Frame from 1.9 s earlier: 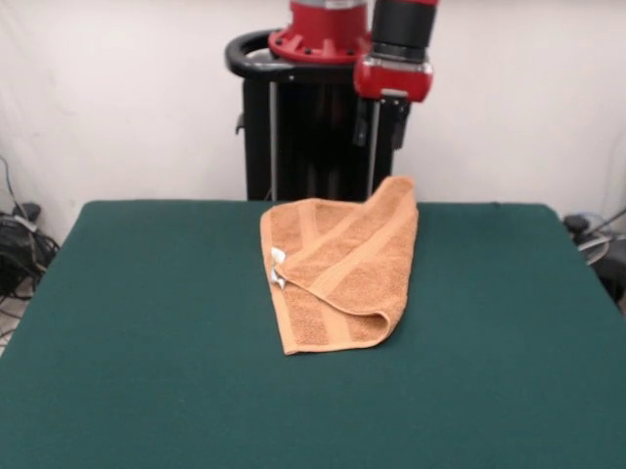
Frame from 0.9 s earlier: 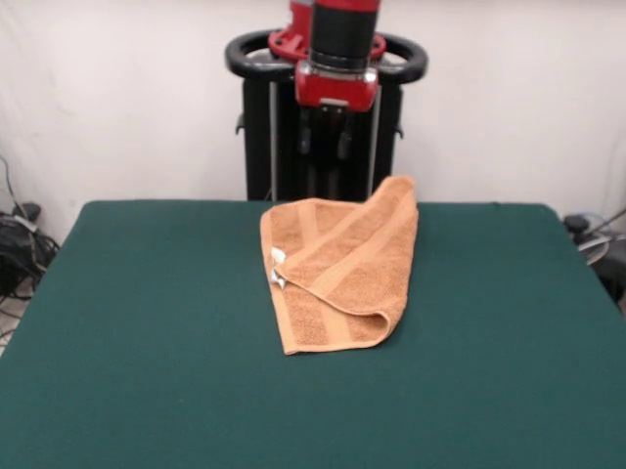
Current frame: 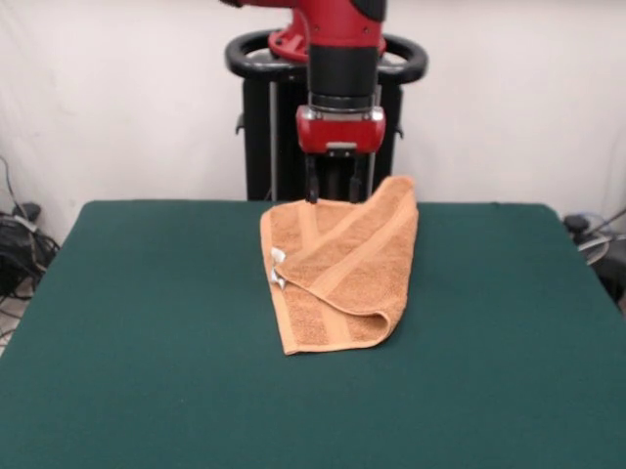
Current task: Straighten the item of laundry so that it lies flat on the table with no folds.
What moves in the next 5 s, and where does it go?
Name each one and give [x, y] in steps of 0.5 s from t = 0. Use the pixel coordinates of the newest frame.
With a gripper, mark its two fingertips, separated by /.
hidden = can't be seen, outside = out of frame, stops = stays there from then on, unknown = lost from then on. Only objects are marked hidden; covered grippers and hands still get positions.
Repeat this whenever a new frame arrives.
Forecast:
red and black robot gripper: [312, 202]/[354, 202] [309, 221]/[353, 219] [299, 236]/[344, 234] [291, 239]/[336, 237] [283, 240]/[327, 237] [284, 245]/[328, 243] [288, 255]/[332, 252] [292, 259]/[336, 255] [300, 260]/[342, 255] [307, 257]/[347, 253] [294, 254]/[335, 251]

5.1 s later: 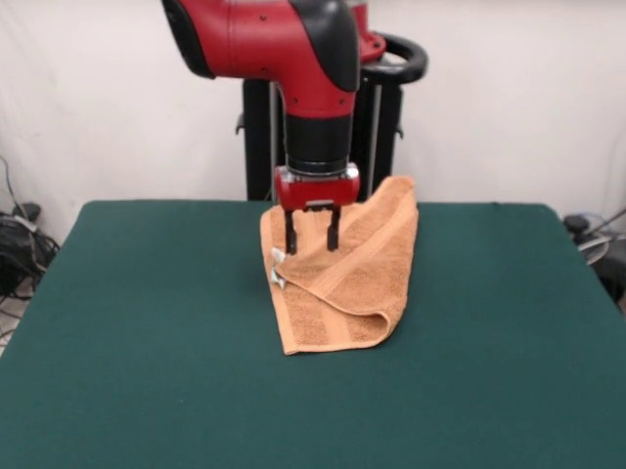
red and black robot gripper: [291, 253]/[333, 250] [265, 249]/[308, 247] [258, 257]/[302, 256] [260, 263]/[303, 262] [258, 265]/[301, 264] [254, 265]/[297, 263] [260, 265]/[303, 264] [270, 268]/[313, 266] [283, 277]/[325, 273] [292, 280]/[332, 275] [302, 279]/[323, 277]

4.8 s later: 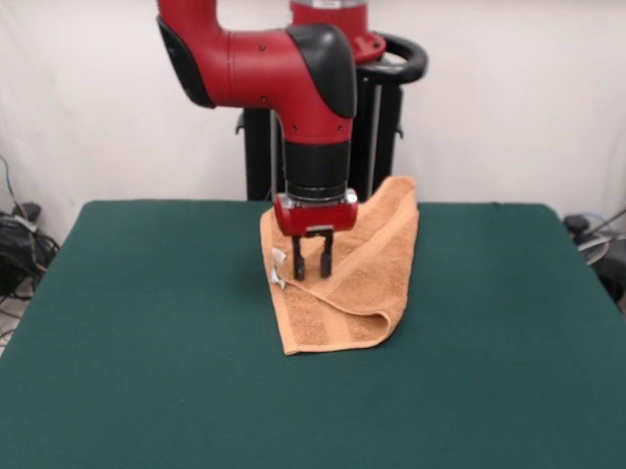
red and black robot gripper: [299, 279]/[326, 277] [305, 278]/[318, 278] [299, 266]/[313, 266] [285, 251]/[310, 251] [267, 241]/[308, 241] [268, 243]/[312, 242] [286, 250]/[327, 247] [300, 254]/[339, 250] [305, 256]/[343, 252] [301, 259]/[339, 254] [298, 259]/[336, 254]

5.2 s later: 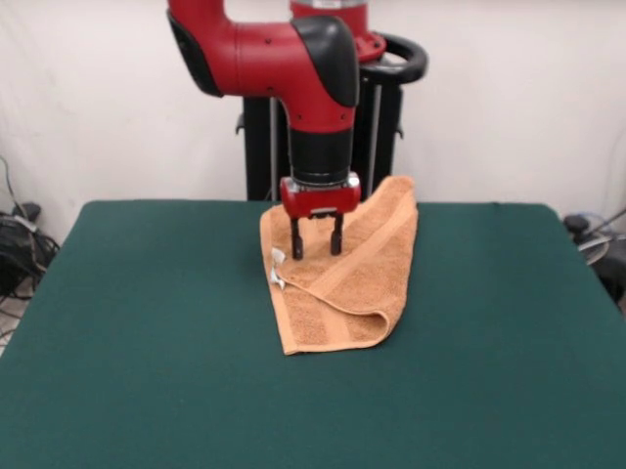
red and black robot gripper: [297, 259]/[335, 254] [296, 261]/[334, 256] [293, 264]/[331, 260] [290, 268]/[329, 264] [289, 268]/[328, 264] [286, 268]/[324, 263] [267, 268]/[309, 264] [250, 273]/[294, 271] [241, 278]/[284, 276] [237, 276]/[280, 274] [233, 271]/[277, 269]

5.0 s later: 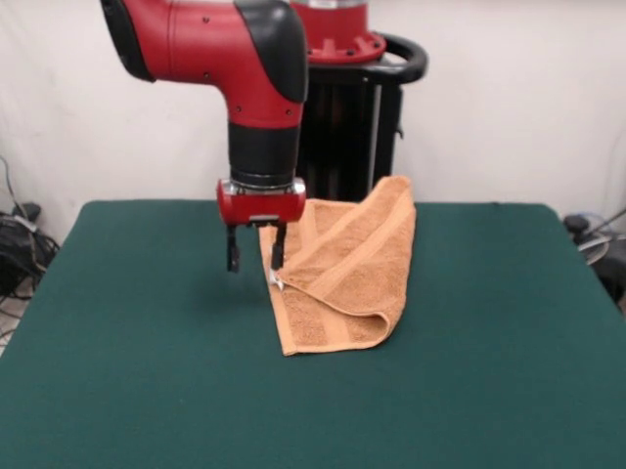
red and black robot gripper: [233, 271]/[277, 269] [261, 265]/[303, 261] [267, 268]/[308, 264] [270, 274]/[310, 269] [275, 279]/[314, 273] [279, 281]/[312, 276] [284, 280]/[305, 277] [287, 279]/[302, 277] [291, 276]/[305, 273] [296, 265]/[309, 264] [289, 256]/[314, 254]

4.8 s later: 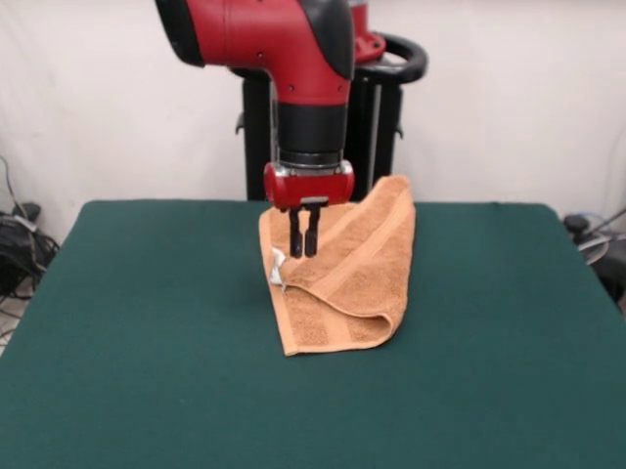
red and black robot gripper: [296, 257]/[310, 256] [277, 255]/[320, 252] [278, 256]/[321, 252] [259, 256]/[302, 253] [242, 256]/[285, 254] [241, 255]/[284, 252] [259, 256]/[301, 254] [262, 259]/[304, 255] [265, 263]/[307, 259] [267, 266]/[308, 262] [256, 264]/[298, 261]

